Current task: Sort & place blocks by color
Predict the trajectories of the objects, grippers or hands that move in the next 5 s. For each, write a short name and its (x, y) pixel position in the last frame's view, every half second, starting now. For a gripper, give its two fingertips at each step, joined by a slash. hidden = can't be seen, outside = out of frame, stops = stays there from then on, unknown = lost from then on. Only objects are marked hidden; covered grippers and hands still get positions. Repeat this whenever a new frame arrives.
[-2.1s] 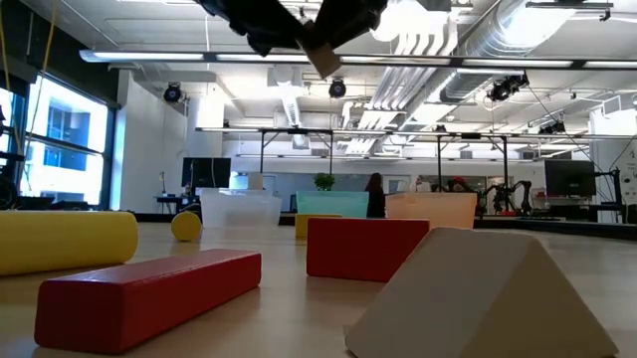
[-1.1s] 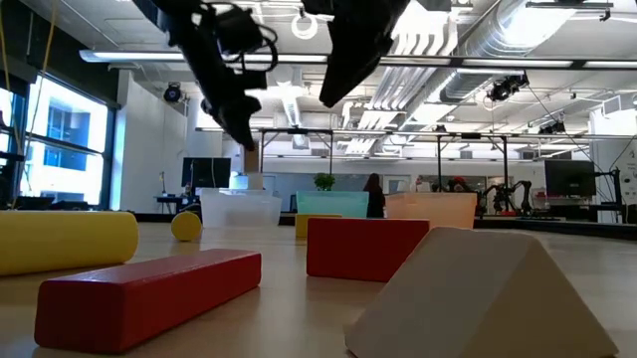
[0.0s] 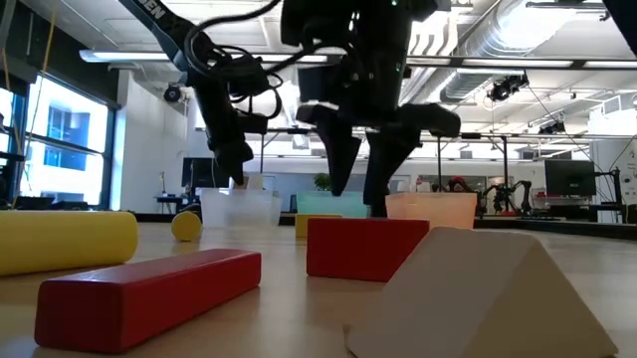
flat red block: hidden hidden hidden hidden hidden (381, 151) (401, 154) (415, 161) hidden hidden hidden
robot's left gripper: (234, 170)/(236, 175) (236, 171)/(240, 178) (237, 163)/(243, 171) (228, 139)/(232, 145) (221, 131)/(220, 135) (210, 151)/(203, 155) (217, 155)/(197, 162) (220, 154)/(196, 161) (224, 152)/(197, 159) (221, 164)/(194, 172) (213, 202)/(183, 210)
robot's right gripper: (367, 203)/(340, 196) (376, 227)/(346, 218) (381, 243)/(350, 235) (382, 249)/(370, 246) (371, 203)/(364, 201) (367, 148)/(366, 147) (388, 153)/(392, 153) (402, 160)/(408, 160) (405, 176)/(412, 176) (404, 186)/(417, 186) (403, 186)/(416, 186)

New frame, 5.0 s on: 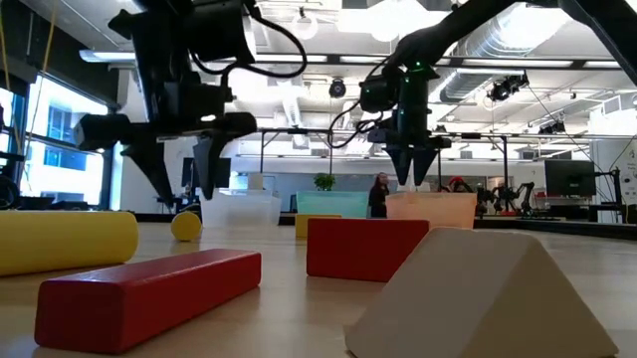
short yellow cylinder: (186, 226) (189, 226) (192, 226) (251, 189) (292, 157) (309, 133) (322, 126) (326, 148) (327, 167) (325, 172) hidden
robot's left gripper: (213, 202)/(183, 210) (209, 233)/(178, 241) (198, 236)/(184, 240) (259, 204)/(250, 208) (300, 164)/(297, 169) (321, 124)/(325, 126) (318, 133)/(322, 134) (324, 150)/(329, 151) (318, 172)/(323, 174) (320, 165)/(329, 166) (314, 164)/(322, 162)
robot's right gripper: (403, 186)/(416, 186) (412, 185)/(425, 186) (414, 157)/(425, 159) (413, 140)/(417, 142) (425, 111)/(430, 109) (456, 77)/(465, 75) (454, 57)/(466, 61) (508, 84)/(519, 87) (574, 83)/(582, 91) (623, 60)/(621, 78) outside

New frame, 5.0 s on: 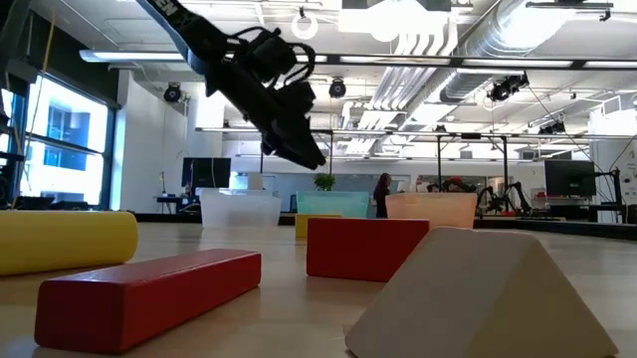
flat red block: hidden hidden hidden hidden hidden (506, 47) (393, 26) (372, 28) (340, 71) (303, 123) (289, 148)
robot's left gripper: (314, 164)/(322, 162) (324, 140)/(324, 132) (309, 146)/(306, 135) (293, 148)/(280, 136) (264, 156)/(240, 148) (300, 118)/(277, 107) (345, 73)/(335, 59) (359, 53)/(352, 37) (357, 61)/(355, 57) (312, 122)/(312, 126) (270, 134)/(271, 140)
robot's right gripper: outside outside outside outside outside (513, 64)/(513, 67) (399, 38)/(402, 39) (386, 44)/(389, 44) (382, 48)/(386, 49) (375, 50)/(384, 50) (380, 53)/(389, 52)

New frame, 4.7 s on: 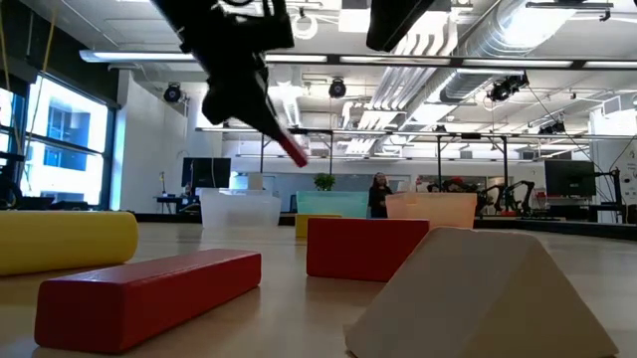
flat red block: (288, 144) (290, 150) (297, 148) (287, 115) (254, 106) (252, 111) (251, 114) (252, 111) (252, 111) (252, 111) (263, 113)
robot's left gripper: (282, 132)/(283, 138) (272, 133)/(274, 139) (291, 140)/(292, 144) (271, 103)/(271, 106) (245, 97)/(245, 100) (240, 110)/(240, 113) (242, 107)/(242, 108) (242, 104)/(242, 106) (243, 104)/(243, 105) (245, 101)/(245, 102) (245, 100)/(247, 100)
robot's right gripper: (375, 50)/(384, 50) (382, 55)/(392, 49) (359, 76)/(366, 63) (357, 89)/(358, 75) (340, 122)/(341, 111) (294, 133)/(298, 130) (276, 126)/(278, 125) (286, 130)/(287, 128) (256, 115)/(259, 115) (257, 114)/(258, 115) (264, 116)/(268, 116)

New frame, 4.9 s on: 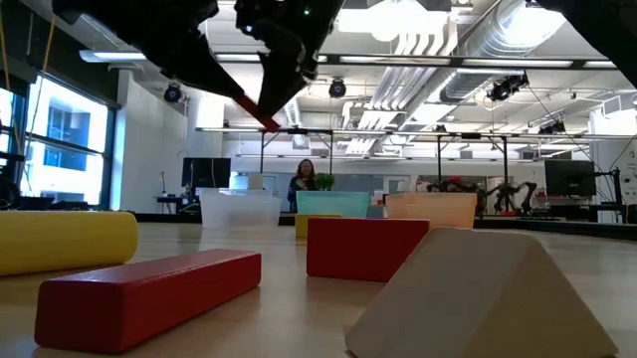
flat red block: (255, 111) (294, 117) (333, 123) (360, 125) (375, 137) (397, 162) (415, 181) hidden hidden hidden hidden
robot's left gripper: (245, 99)/(247, 100) (227, 122)/(231, 121) (206, 134)/(214, 136) (201, 136)/(209, 140) (202, 136)/(208, 141) (202, 139)/(208, 142) (202, 139)/(208, 143) (197, 147)/(203, 141) (194, 132)/(197, 118) (195, 90)/(196, 63) (184, 80)/(180, 46)
robot's right gripper: (261, 115)/(264, 115) (320, 129)/(322, 127) (337, 130)/(339, 127) (367, 129)/(369, 125) (381, 143)/(384, 138) (405, 166)/(408, 162) (419, 184)/(423, 182) (415, 184)/(426, 178) (416, 175)/(423, 166) (403, 144)/(413, 137) (391, 139)/(401, 132)

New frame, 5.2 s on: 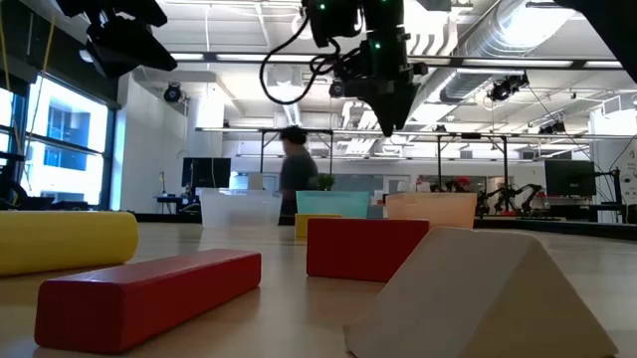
small yellow block: hidden hidden hidden hidden hidden hidden hidden hidden hidden (1, 142) (90, 111)
robot's left gripper: (186, 83)/(181, 52) (143, 116)/(115, 81) (85, 154)/(35, 116) (48, 93)/outside (51, 50)/outside (13, 125)/outside outside outside outside outside (134, 123)/(125, 126)
robot's right gripper: (389, 136)/(399, 130) (373, 129)/(384, 124) (360, 128)/(373, 124) (357, 128)/(369, 124) (355, 127)/(368, 124) (351, 127)/(364, 124) (348, 127)/(361, 124) (347, 125)/(361, 123) (350, 122)/(363, 120) (370, 111)/(378, 110) (366, 95)/(375, 92)

